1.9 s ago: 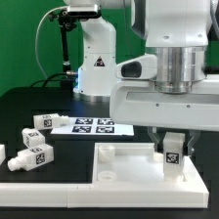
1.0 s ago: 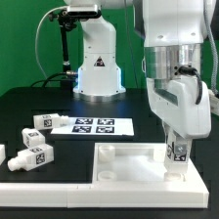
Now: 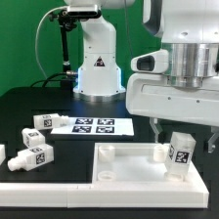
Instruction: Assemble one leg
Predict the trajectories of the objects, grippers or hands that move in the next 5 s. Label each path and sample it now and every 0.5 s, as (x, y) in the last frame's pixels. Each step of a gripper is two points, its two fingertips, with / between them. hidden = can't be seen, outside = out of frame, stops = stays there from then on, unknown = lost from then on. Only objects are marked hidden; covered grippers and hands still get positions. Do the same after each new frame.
white table leg with tags: (180, 156) (176, 157) (175, 157) (174, 157) (175, 157) stops
gripper: (165, 144)/(204, 150) (172, 146)/(190, 149) (176, 146)/(189, 151) (181, 146)/(188, 151) (167, 145)/(203, 152) (158, 148)/(199, 149) (168, 148)/(188, 150) (170, 147)/(182, 151) (170, 147)/(181, 152) (155, 147)/(193, 152) (157, 148)/(195, 146)

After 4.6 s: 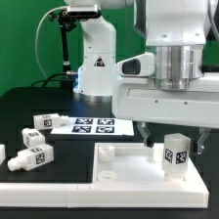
gripper: (154, 147)/(193, 151) (158, 148)/(194, 147) (167, 147)/(185, 148) (173, 146)/(187, 151) (177, 147)/(186, 154) (165, 146)/(200, 155) (159, 149)/(200, 153) (168, 151)/(191, 153) (169, 151)/(185, 155) (171, 150)/(178, 156) (160, 148)/(190, 157)

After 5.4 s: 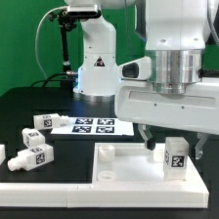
gripper: (155, 150)/(193, 156) (156, 152)/(194, 154) (166, 153)/(184, 155) (176, 151)/(185, 156) (179, 151)/(184, 157) (167, 150)/(201, 158) (157, 153)/(197, 155) (164, 153)/(190, 156) (172, 151)/(182, 156) (176, 152)/(178, 158) (177, 152)/(175, 158)

